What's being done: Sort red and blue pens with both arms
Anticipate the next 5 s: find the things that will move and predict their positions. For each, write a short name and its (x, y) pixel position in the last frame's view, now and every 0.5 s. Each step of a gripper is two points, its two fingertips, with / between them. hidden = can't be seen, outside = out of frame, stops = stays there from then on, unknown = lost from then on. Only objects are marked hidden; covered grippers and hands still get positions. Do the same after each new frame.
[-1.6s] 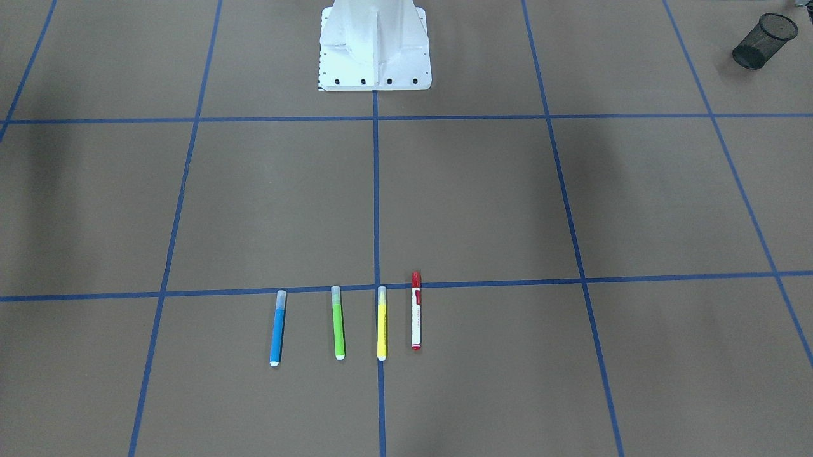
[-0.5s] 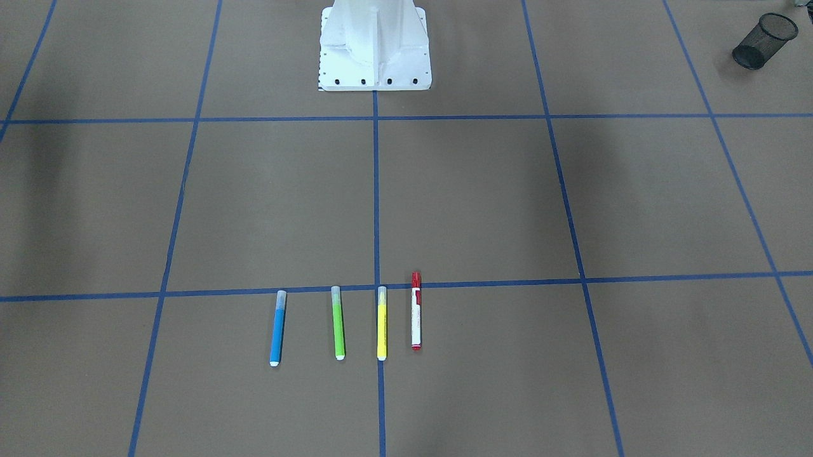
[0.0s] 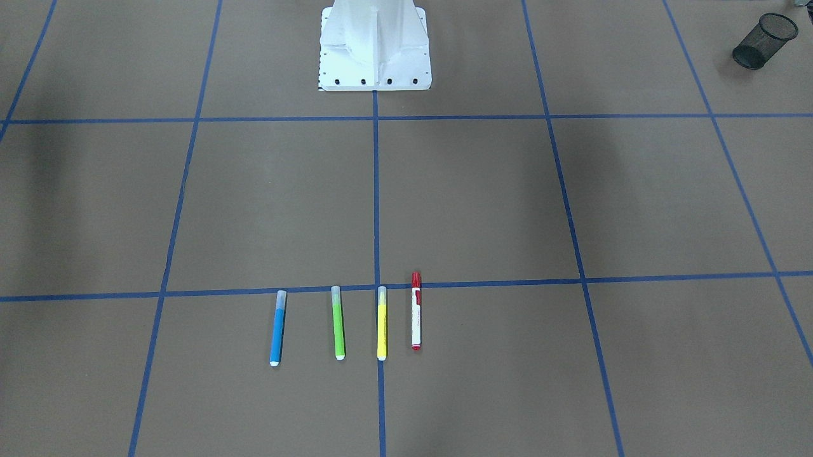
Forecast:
robot's left gripper: outside outside outside/(798, 183) outside/(785, 185) (790, 194)/(741, 185) (705, 217)/(655, 203) (598, 251)/(548, 239) (538, 274)/(489, 263) (492, 294)/(444, 287) (461, 304)/(417, 297) (446, 320)/(404, 314)

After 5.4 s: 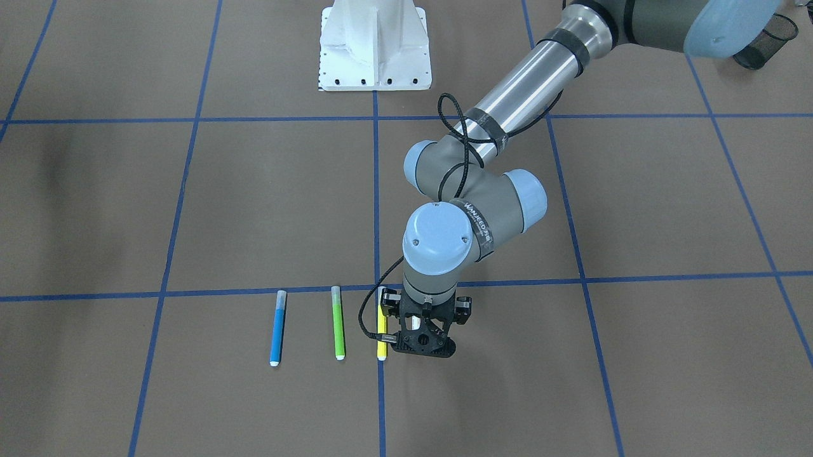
red and white marker: (415, 310) (415, 310) (415, 310) (415, 310) (415, 310) (416, 309) (418, 302) (421, 295) (475, 270) (555, 235) (656, 192)
robot's left gripper: (439, 327)/(400, 321) (433, 326)/(398, 324) (430, 323)/(397, 322) (427, 319)/(397, 318) (424, 318)/(401, 317) (420, 318)/(406, 317) (413, 318)/(404, 317) (419, 302)/(411, 301) (471, 273)/(462, 272) (543, 246)/(535, 246) (645, 201)/(638, 202)
robot's right gripper: outside outside outside outside outside outside outside (4, 189)/outside (52, 205)/outside (108, 223)/(52, 235) (138, 230)/(80, 240)

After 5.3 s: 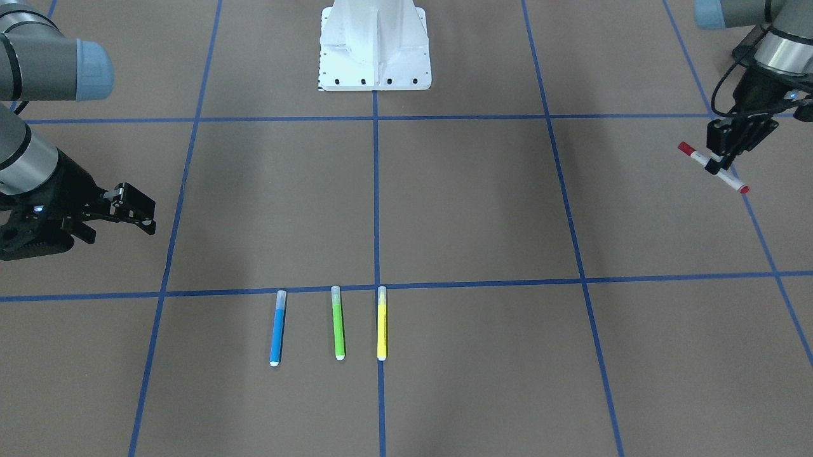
red and white marker: (714, 168) (766, 122) (812, 77) (812, 41) (808, 29) (802, 26) (796, 24) (790, 27) (782, 32) (775, 36) (773, 36)
robot's left gripper: (704, 178)/(698, 179) (802, 150)/(797, 151) outside outside outside (808, 31)/(802, 32) (800, 32)/(794, 33) (793, 33)/(788, 34) (785, 34)/(781, 35) (786, 34)/(773, 36) (795, 31)/(769, 35)
robot's right gripper: (151, 232)/(94, 242) (161, 235)/(104, 244) (162, 236)/(105, 245) (161, 238)/(104, 247) (159, 240)/(102, 249) (158, 242)/(101, 250) (160, 242)/(103, 249) (166, 242)/(110, 249) (168, 242)/(112, 249) (169, 242)/(113, 249) (174, 242)/(119, 248)

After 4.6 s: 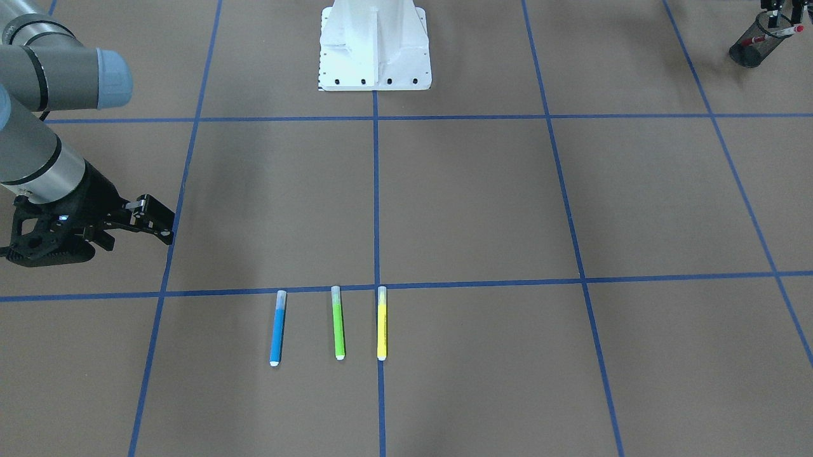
blue marker: (277, 328) (277, 328) (277, 328) (277, 328) (277, 328) (277, 328) (277, 328) (277, 328) (276, 329) (275, 331) (207, 329)
robot's left gripper: (788, 32)/(770, 35) (799, 32)/(773, 36) outside outside outside outside outside outside outside outside outside
robot's right gripper: (169, 242)/(114, 249) (175, 242)/(120, 248) (179, 243)/(124, 249) (204, 267)/(149, 271) (252, 326)/(198, 326) (290, 346)/(241, 344) (291, 342)/(252, 340) (289, 338)/(262, 338) (284, 338)/(268, 338) (281, 339)/(271, 339) (219, 351)/(209, 351)

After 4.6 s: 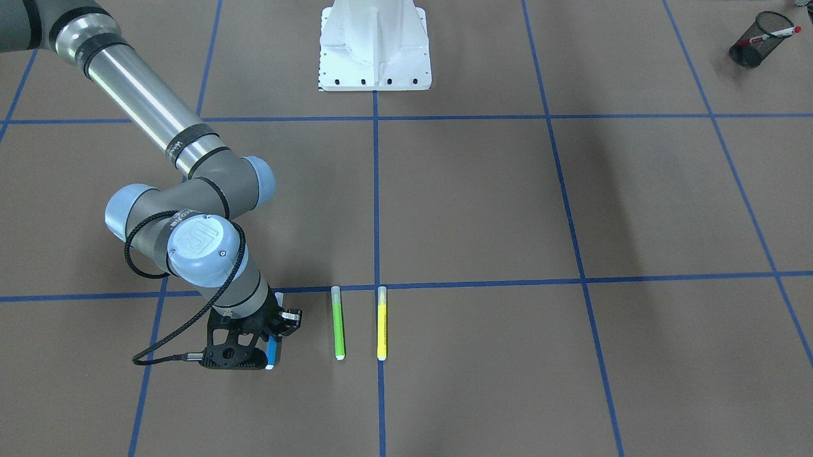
blue marker: (274, 331) (189, 329) (113, 326) hidden hidden hidden hidden hidden hidden hidden hidden
robot's left gripper: outside outside outside/(777, 261) (747, 273)/(708, 269) (739, 274)/(700, 270) stops
robot's right gripper: (278, 342)/(269, 342) (190, 350)/(180, 349) (50, 316)/(39, 315) outside outside outside outside outside outside outside outside

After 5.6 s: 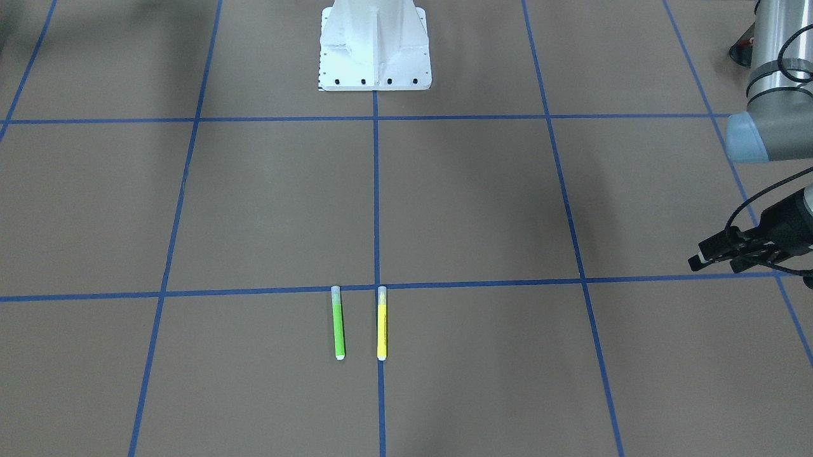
robot's left gripper: (729, 271)/(690, 267) (727, 269)/(689, 267) (726, 269)/(688, 267) (726, 269)/(687, 266) (725, 268)/(686, 266) (720, 267)/(682, 265) (720, 266)/(682, 264) (732, 266)/(692, 262) (774, 270)/(729, 263) outside/(789, 251) outside

